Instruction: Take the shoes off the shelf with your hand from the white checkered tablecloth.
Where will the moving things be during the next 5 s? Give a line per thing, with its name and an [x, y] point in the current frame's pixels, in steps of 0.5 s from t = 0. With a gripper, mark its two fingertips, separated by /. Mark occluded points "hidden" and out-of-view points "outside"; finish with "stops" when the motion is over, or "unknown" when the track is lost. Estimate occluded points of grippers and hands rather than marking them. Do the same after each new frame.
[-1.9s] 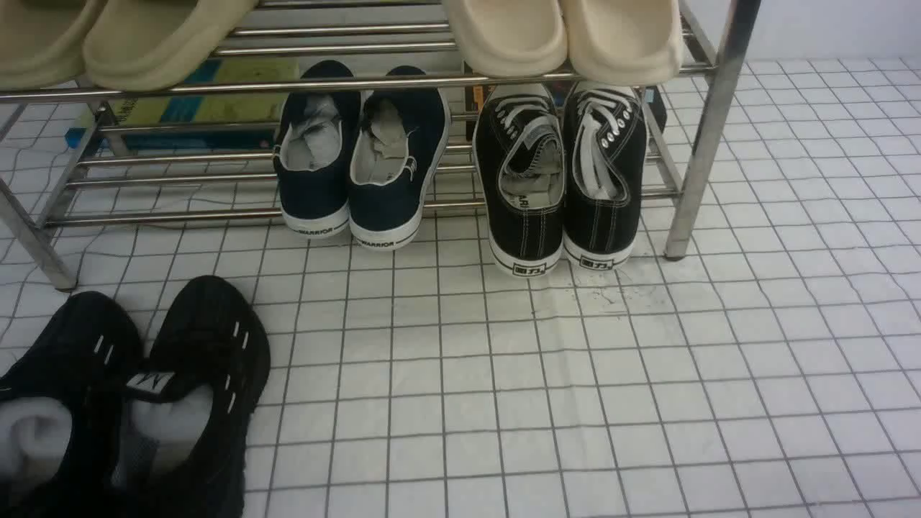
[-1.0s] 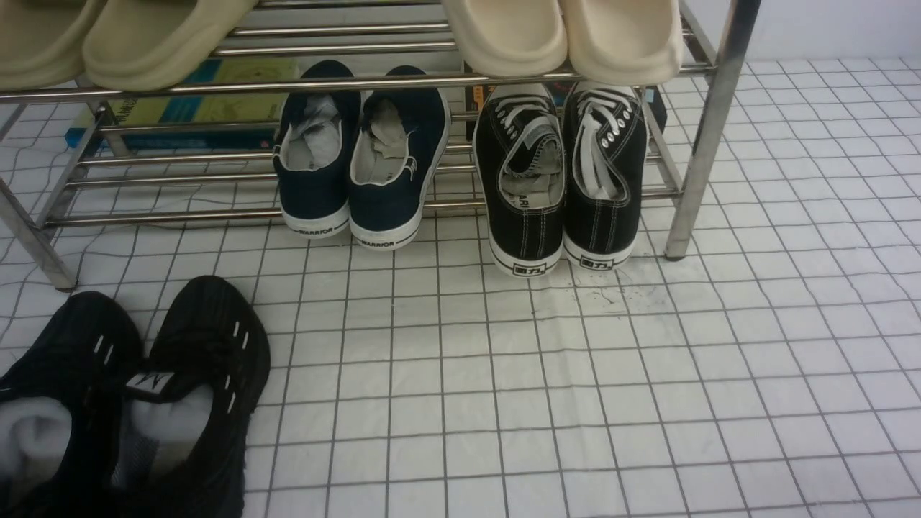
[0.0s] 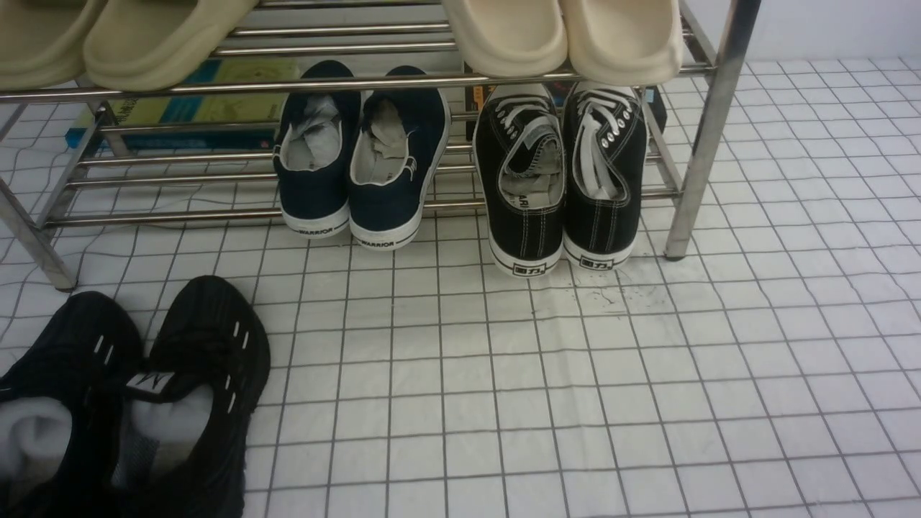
black lace-up canvas sneaker: [521, 171] [521, 171] [521, 171] [521, 171] [521, 171] [522, 177] [524, 186] [555, 214] [543, 341] [515, 340] [514, 350]
robot's right gripper: outside outside outside [661, 422]/[662, 422] [525, 239]/[546, 231] [471, 225]/[518, 198] [505, 245]/[507, 243] [546, 259]/[549, 257] [529, 393]/[531, 391] [491, 394]/[498, 390] [509, 304]/[526, 293]

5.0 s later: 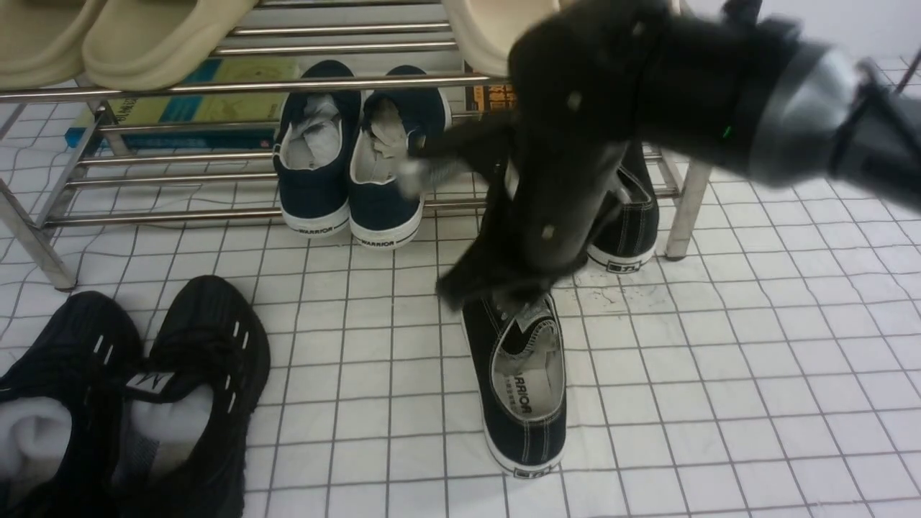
black lace-up canvas sneaker: [604, 171] [604, 171] [605, 172] [622, 197] [670, 281] [644, 296] [623, 313] [614, 324] stops
robot's right gripper: [509, 304]/[526, 293] [579, 196]/[606, 183] [567, 220]/[605, 200] [622, 224]/[624, 223] [681, 337]/[684, 336] [635, 336]/[638, 335] [602, 353]/[607, 351] [598, 370]/[623, 360] [832, 222]/[832, 222] outside outside

